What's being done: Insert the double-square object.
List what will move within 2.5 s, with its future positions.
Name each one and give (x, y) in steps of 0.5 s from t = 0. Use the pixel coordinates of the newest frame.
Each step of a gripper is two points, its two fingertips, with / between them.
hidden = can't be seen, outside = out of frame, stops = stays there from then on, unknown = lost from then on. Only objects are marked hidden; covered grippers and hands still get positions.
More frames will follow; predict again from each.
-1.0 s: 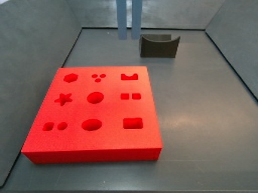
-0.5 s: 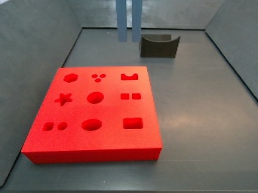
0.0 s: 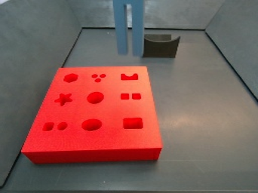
blue double-square peg: (129, 17) (140, 34) (138, 47) (136, 56) (131, 63) (133, 76)
gripper: outside (154, 8)/(126, 9) (151, 35)/(127, 36) (146, 45)/(123, 45) (142, 48)/(120, 48) (143, 61)/(122, 61)

